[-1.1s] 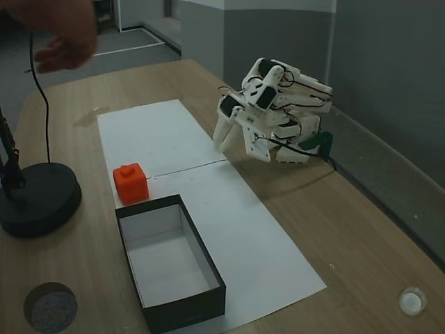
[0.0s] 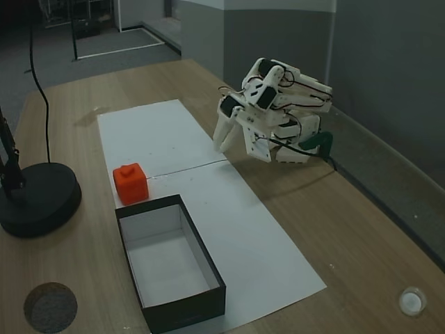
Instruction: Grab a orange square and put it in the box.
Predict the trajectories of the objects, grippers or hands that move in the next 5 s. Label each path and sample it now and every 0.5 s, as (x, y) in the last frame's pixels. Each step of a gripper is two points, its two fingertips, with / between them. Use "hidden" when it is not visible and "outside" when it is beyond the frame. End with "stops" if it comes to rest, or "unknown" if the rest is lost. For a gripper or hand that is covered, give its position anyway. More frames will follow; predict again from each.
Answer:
orange cube: (131, 184) (131, 184) (131, 184) (131, 184) (131, 184) (132, 183) (135, 183) (136, 156) (169, 115) (181, 165) (175, 227)
white robot gripper: (215, 149)/(221, 152) (205, 132)/(213, 140) (195, 114)/(204, 127) (173, 110)/(198, 128) (140, 134)/(179, 142) (122, 159)/(162, 158) (118, 175)/(150, 172) (118, 152)/(149, 148) (155, 106)/(184, 104) (169, 158)/(194, 151) (162, 206)/(182, 194)

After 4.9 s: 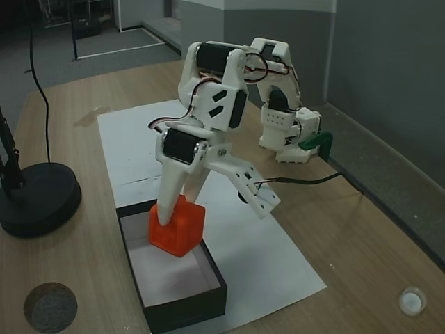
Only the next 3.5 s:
orange cube: (177, 225) (170, 233) (163, 241) stops
white robot gripper: (163, 224)/(186, 210) (155, 132)/(169, 127) (148, 40)/(153, 44) (203, 7)/(206, 13) (234, 26)/(234, 31) (239, 40)/(239, 45) (221, 67)/(221, 72) (204, 130)/(209, 134)

